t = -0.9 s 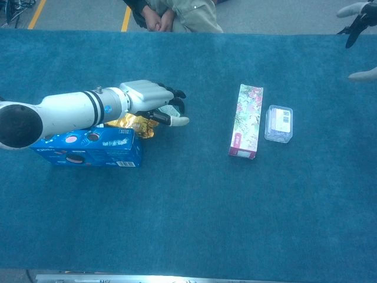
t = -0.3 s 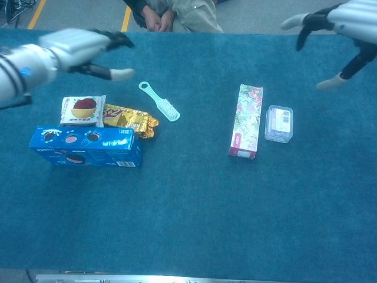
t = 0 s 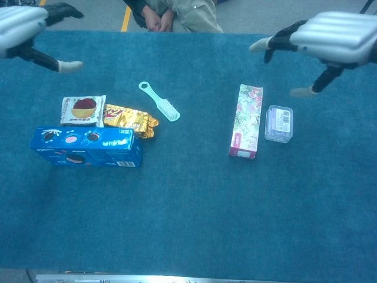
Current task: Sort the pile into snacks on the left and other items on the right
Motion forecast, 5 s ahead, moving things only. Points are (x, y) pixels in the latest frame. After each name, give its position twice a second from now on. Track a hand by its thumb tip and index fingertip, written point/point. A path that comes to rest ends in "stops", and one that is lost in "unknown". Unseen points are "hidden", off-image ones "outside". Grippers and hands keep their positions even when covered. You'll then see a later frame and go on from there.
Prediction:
mint green brush: (161, 103) (161, 103) (161, 103) (161, 103) (161, 103) (165, 104) (181, 107) (213, 113) (219, 114) (221, 114) (231, 116)
floral carton: (246, 121) (246, 121) (246, 121) (246, 121) (246, 121) (246, 121) (246, 122) (247, 122) (249, 123) (249, 123) (255, 124)
left robot hand: (83, 65)/(83, 16) (45, 64)/(45, 21) (21, 61)/(24, 28) (16, 62)/(20, 32) (13, 62)/(17, 35) (11, 64)/(15, 37) (16, 68)/(21, 40) (28, 72)/(35, 45) (30, 75)/(35, 49) (35, 78)/(41, 52) (43, 81)/(49, 56)
right robot hand: (290, 93)/(250, 49) (239, 87)/(201, 77) (204, 90)/(174, 90) (189, 100)/(164, 101) (176, 108)/(156, 110) (177, 107)/(158, 108) (191, 107)/(171, 108) (226, 110)/(203, 111) (221, 105)/(197, 106) (233, 110)/(208, 110) (258, 111)/(228, 112)

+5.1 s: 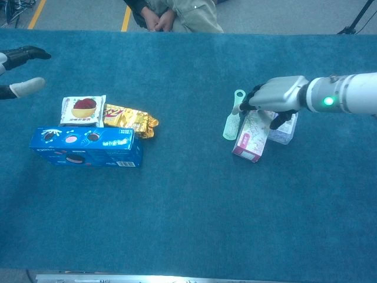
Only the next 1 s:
left robot hand: (45, 81)/(51, 57) (38, 75)/(42, 46) (8, 82)/(8, 49)
right robot hand: (264, 111)/(233, 113) (265, 95)/(238, 78) (325, 65)/(301, 26)

